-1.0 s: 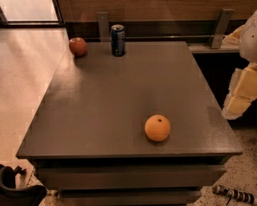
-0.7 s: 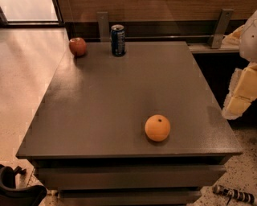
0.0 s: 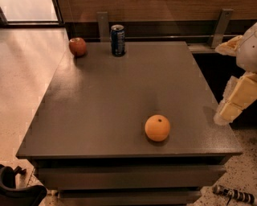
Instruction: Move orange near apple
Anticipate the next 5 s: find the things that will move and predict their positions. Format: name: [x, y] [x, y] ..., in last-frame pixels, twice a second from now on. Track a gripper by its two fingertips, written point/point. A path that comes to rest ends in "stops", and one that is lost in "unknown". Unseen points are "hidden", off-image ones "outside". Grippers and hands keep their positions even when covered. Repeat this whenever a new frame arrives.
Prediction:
orange: [157, 128] [157, 128] [157, 128] [157, 128] [157, 128] [157, 128] [157, 127] [157, 126] [156, 126] [157, 118] [150, 98]
robot gripper: [216, 49]/[217, 121] [204, 64]/[205, 132] [190, 81]/[193, 144] [181, 88]/[183, 149] [171, 92]/[175, 153] [163, 97]/[167, 153] [158, 104]/[161, 147] [152, 110]/[154, 140] [149, 113]/[151, 138] [151, 105]/[152, 129] [145, 87]/[145, 108]

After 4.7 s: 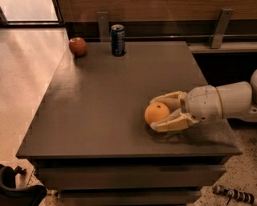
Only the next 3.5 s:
orange: [157, 115] [147, 90] [137, 66] [126, 50] [114, 52] [103, 53] [98, 53] [98, 52]
robot gripper: [151, 102]/[152, 126] [143, 79]/[141, 99] [134, 57]/[130, 72] [125, 42]/[119, 55] [113, 44]/[108, 57] [101, 45]/[97, 59] [97, 45]/[93, 59] [96, 45]/[92, 58]

